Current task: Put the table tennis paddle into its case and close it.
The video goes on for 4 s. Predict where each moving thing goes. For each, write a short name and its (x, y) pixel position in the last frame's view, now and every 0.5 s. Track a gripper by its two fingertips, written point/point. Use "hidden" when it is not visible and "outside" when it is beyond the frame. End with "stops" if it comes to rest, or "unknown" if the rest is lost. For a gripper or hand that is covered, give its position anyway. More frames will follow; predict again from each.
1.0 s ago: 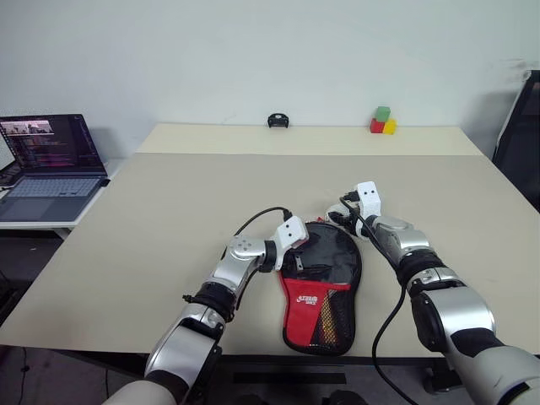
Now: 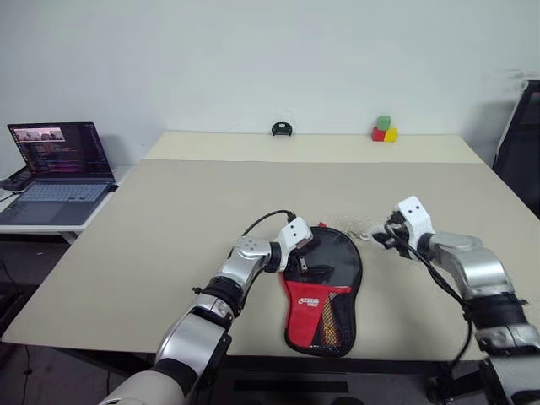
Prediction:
white plush zipper charm: (381, 237) (402, 312) (397, 374) (385, 388) (373, 391) (355, 388) (337, 376) (336, 378) (340, 386)
left gripper: (334, 269)/(319, 257) (335, 273)/(321, 261) (339, 275)/(324, 264) (340, 276)/(325, 264) (339, 276)/(324, 264) (339, 276)/(324, 264) (331, 270)/(316, 251) (299, 255)/(280, 230) (279, 245)/(256, 220)
right gripper: (371, 235)/(375, 234) (391, 313)/(395, 309) (384, 380)/(389, 375) (371, 393)/(377, 380) (357, 394)/(365, 371) (355, 356)/(365, 329) (375, 255)/(387, 237) (388, 236)/(401, 223) (402, 236)/(415, 226)

